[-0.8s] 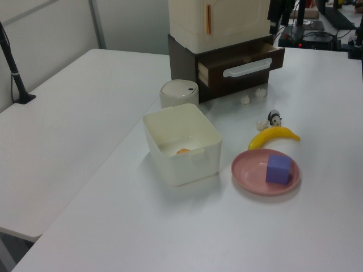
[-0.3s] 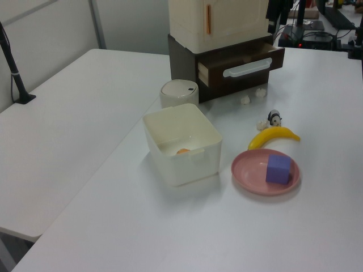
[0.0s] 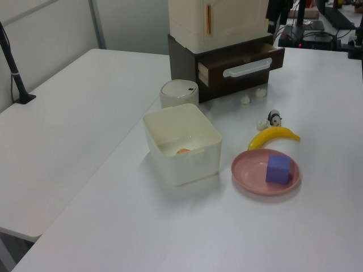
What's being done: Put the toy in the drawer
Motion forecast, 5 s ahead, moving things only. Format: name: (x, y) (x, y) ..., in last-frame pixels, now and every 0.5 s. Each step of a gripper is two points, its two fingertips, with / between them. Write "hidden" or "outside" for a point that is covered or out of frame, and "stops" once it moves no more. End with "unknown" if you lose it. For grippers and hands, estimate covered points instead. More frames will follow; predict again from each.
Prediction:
panda toy: (275, 118) (275, 118) (275, 118) (275, 118) (275, 118) (275, 118) (276, 118) (276, 114) (260, 79) (251, 38) (246, 44)
gripper: (282, 24)/(271, 32) (280, 27)/(269, 34) (284, 33)/(272, 42) (288, 60)/(269, 68) (291, 82)/(267, 87) (291, 105)/(269, 112) (288, 115)/(270, 122) (281, 116)/(272, 119) (266, 86)/(256, 87) (255, 38)/(245, 35) (248, 33)/(239, 28)

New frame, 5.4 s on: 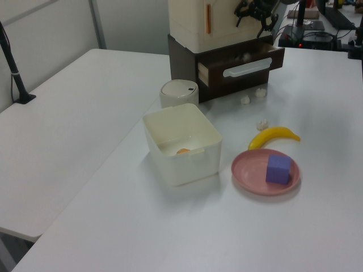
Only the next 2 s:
panda toy: (243, 58) (233, 60) (228, 61) stops
gripper: (257, 36)/(238, 27) (259, 36)/(238, 27) (285, 32)/(262, 33) (290, 29)/(271, 37) (272, 30)/(257, 37)

